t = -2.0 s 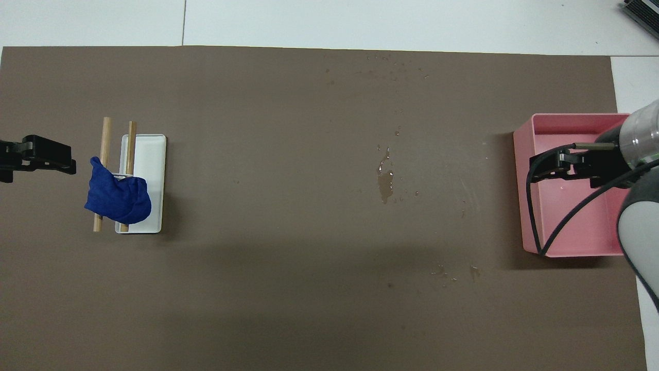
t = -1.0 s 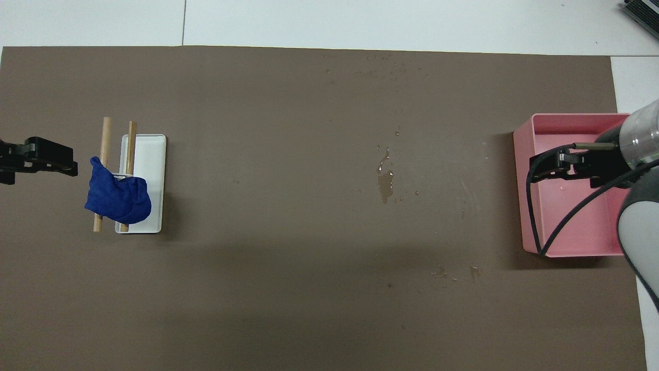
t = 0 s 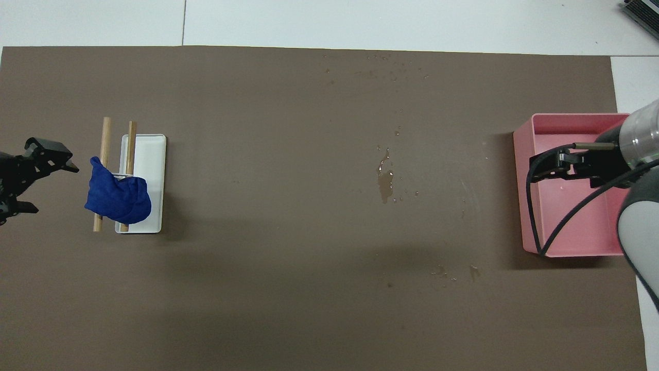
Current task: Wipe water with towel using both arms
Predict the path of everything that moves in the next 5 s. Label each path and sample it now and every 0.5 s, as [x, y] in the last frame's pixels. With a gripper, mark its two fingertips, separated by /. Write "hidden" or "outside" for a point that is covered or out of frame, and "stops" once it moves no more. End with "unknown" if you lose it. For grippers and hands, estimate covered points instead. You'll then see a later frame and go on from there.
blue towel: [117, 196] [117, 196] [118, 197] [127, 199] [126, 200] [132, 189] [195, 169] [252, 150] [301, 153] [318, 157] [311, 157]
robot's left gripper: [68, 168]/[30, 206] [101, 181]/[71, 218] [116, 182]/[90, 218] [119, 194]/[111, 204] [114, 194]/[109, 201] [123, 174]/[118, 181] [183, 160]/[180, 168] [228, 139]/[228, 148] [282, 147]/[283, 157] [296, 154]/[297, 164] [295, 157]/[296, 167]
robot's right gripper: [591, 182]/[534, 177] [591, 182]/[534, 177] [591, 182]/[534, 177] [591, 182]/[534, 177] [591, 182]/[534, 177] [591, 182]/[534, 178] [570, 188]/[516, 176] [452, 200]/[418, 154] [360, 201]/[341, 146] [338, 173]/[323, 116] [329, 158]/[322, 132]

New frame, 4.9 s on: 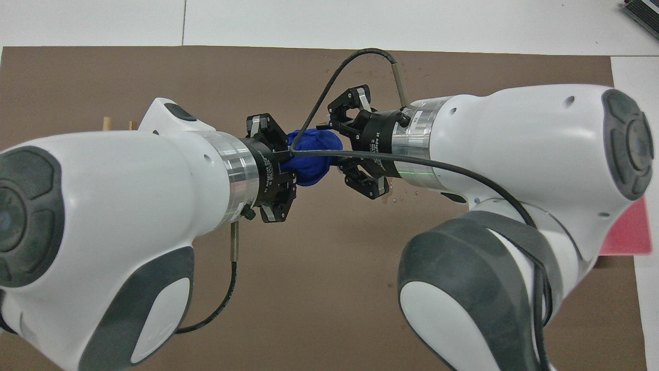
blue towel: [312, 157] [308, 157] [311, 155] [329, 149] [360, 116] [389, 95] [401, 108] [393, 127] [388, 140] [384, 161] [388, 182]
robot's left gripper: [294, 157]/[296, 166] [295, 157]/[297, 167] [297, 156]/[298, 166] [282, 140]/[290, 189] [172, 128]/[167, 186] [89, 148]/[63, 197] [56, 156]/[14, 194] [55, 144]/[4, 172] [90, 166]/[37, 188] [97, 173]/[42, 189] [92, 173]/[36, 186]
robot's right gripper: [330, 160]/[322, 128] [326, 149]/[324, 141] [329, 143]/[327, 135] [351, 123]/[350, 116] [369, 89]/[368, 82] [418, 69]/[416, 63] [415, 99]/[414, 95] [406, 125]/[404, 121] [398, 147]/[396, 143] [400, 169]/[398, 165] [408, 192]/[405, 188]

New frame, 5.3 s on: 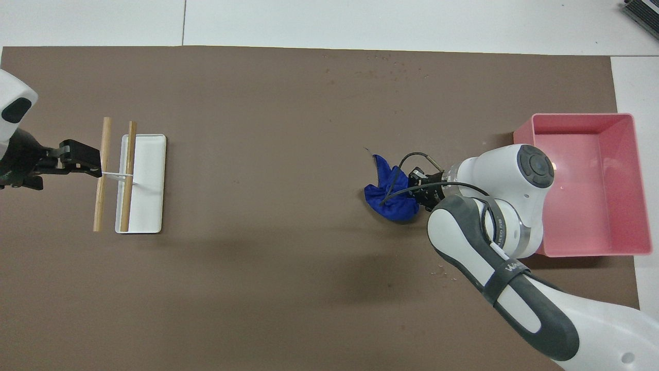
blue towel: [391, 194] [397, 220] [448, 222] [530, 213] [603, 202] [600, 206] [574, 211] stops
robot's left gripper: [93, 171]/[38, 183] [95, 169]/[40, 181] [94, 169]/[39, 181] [97, 169]/[42, 181] [99, 170]/[44, 180] [118, 170]/[63, 179] stops
robot's right gripper: [412, 201]/[409, 197] [420, 230]/[417, 227] [436, 226]/[432, 223] [556, 199]/[550, 195] [641, 179]/[634, 178] [623, 193]/[614, 192] [641, 194]/[593, 188] [604, 180]/[546, 172] [576, 176]/[515, 169] [597, 174]/[537, 164] [609, 191]/[549, 181]

